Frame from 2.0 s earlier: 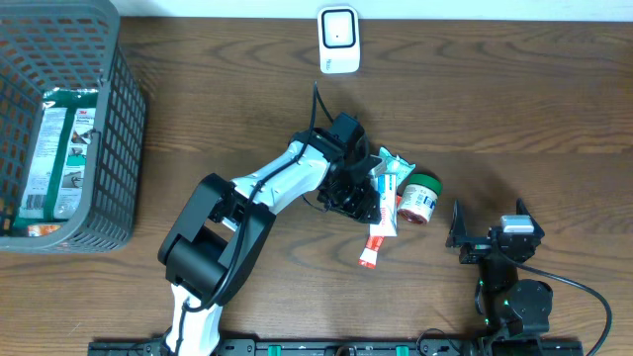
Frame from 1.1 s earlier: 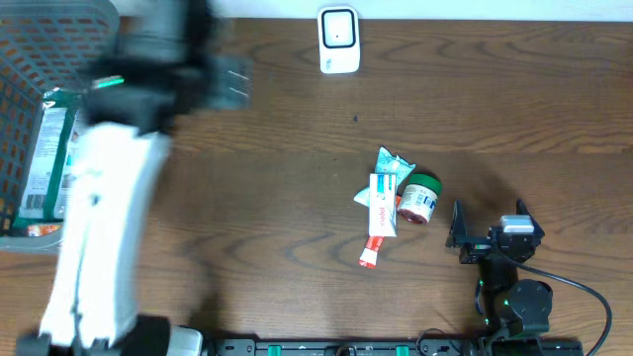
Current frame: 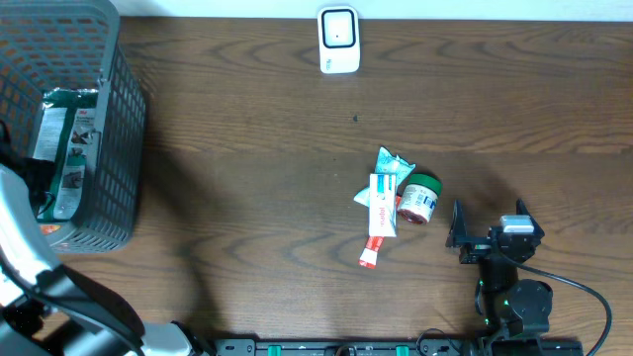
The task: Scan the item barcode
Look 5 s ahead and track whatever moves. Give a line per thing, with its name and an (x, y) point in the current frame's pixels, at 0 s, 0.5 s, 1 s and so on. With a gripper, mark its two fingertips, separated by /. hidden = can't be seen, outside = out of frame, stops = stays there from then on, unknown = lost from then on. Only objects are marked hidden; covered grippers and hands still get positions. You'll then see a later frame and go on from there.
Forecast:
small orange packet: (43, 230) hidden hidden hidden hidden hidden (166, 106) (276, 132) (267, 165) (268, 171) (268, 178)
robot's left gripper: (25, 230)/(38, 188) (53, 241)/(67, 212) (59, 231)/(60, 228) (57, 242)/(64, 228) (35, 222)/(36, 220) outside (181, 116)/(182, 115) (281, 140)/(282, 139) (263, 164)/(265, 164) (242, 177)/(274, 178) (232, 175)/(252, 169)

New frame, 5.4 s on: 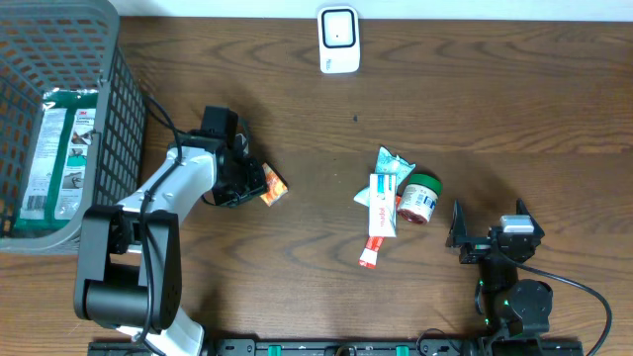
small orange packet: (269, 184) (266, 182) (264, 179) (262, 178) (253, 175) (243, 172) hidden (281, 174) (283, 175) stops
robot's left gripper: (251, 196)/(266, 189) (247, 191)/(262, 184) (245, 183)/(262, 176) (239, 189)/(260, 180) (251, 182)/(254, 181) (234, 172)/(236, 172) (260, 156)/(262, 157) (278, 169)/(279, 170) (282, 169)/(283, 170) (283, 171)/(287, 174) (287, 171)/(293, 177)

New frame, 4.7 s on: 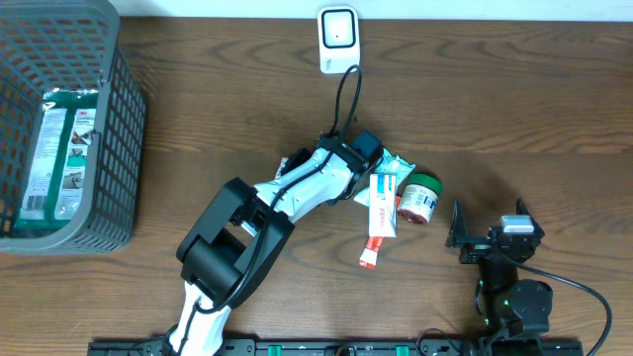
small orange packet: (284, 175) (289, 177) (289, 177) hidden (293, 178) (293, 178) (293, 178) (293, 178) (300, 179) (325, 183) (332, 189)
robot's left gripper: (283, 171)/(287, 174) (292, 172)/(300, 178) (291, 170)/(311, 184) (297, 157)/(324, 173) (250, 121)/(291, 124) (268, 154)/(310, 161) (272, 165)/(311, 171) (278, 177)/(302, 181) (288, 176)/(297, 177) (325, 185)/(335, 186) (327, 187)/(337, 188)

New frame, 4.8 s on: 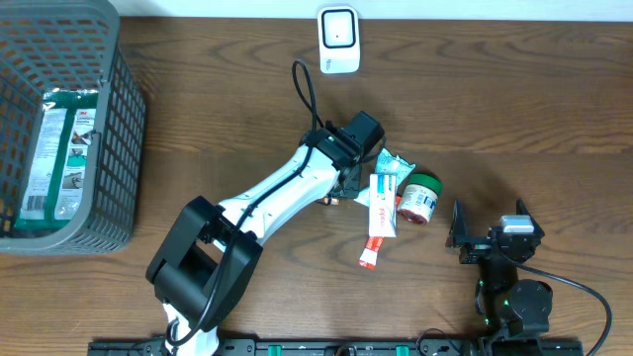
small orange packet: (330, 185) (333, 195) stops
green 3M gloves package: (59, 160) (59, 160) (59, 160) (59, 160) (59, 160) (59, 160) (59, 160) (59, 160) (55, 160) (24, 146) (87, 129)
robot's left gripper: (324, 184)/(334, 186) (328, 195)/(338, 197) (317, 197)/(352, 202) (264, 109)/(310, 113) (10, 90)/(58, 60) (17, 155)/(67, 133) (46, 169)/(94, 155) (53, 176)/(93, 161) (67, 176)/(71, 174) (11, 131)/(13, 129) (95, 139)/(97, 137)

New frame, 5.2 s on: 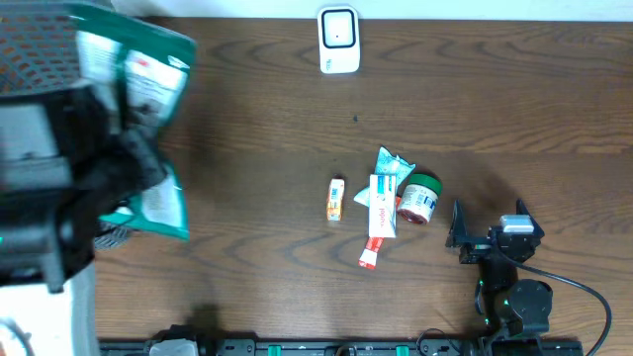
green 3M gloves package: (135, 123) (180, 146) (225, 169) (261, 187) (261, 187) (276, 194) (281, 196) stops
robot's left gripper: (154, 154)/(157, 153) (238, 182)/(241, 181) (269, 194)/(282, 190) (241, 179)/(274, 169) (208, 189)/(238, 181) (231, 203)/(260, 195) (243, 208)/(272, 201) (232, 189)/(265, 179) (171, 191)/(207, 174) (139, 208)/(175, 187) (151, 203)/(187, 183)

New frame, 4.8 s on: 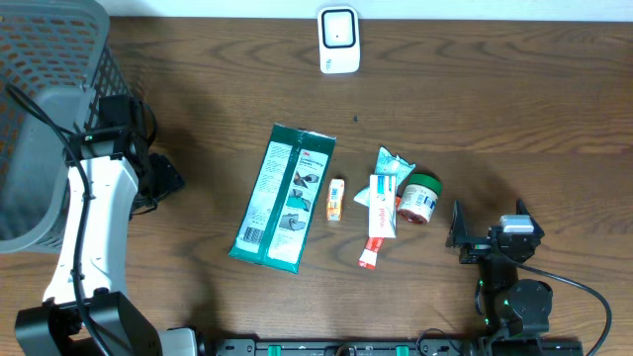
robot's left gripper: (132, 211)/(168, 189) (198, 182)/(207, 179) (222, 216)/(227, 214) (246, 228)/(253, 226) (205, 191)/(234, 180) (165, 185)/(204, 165) stops

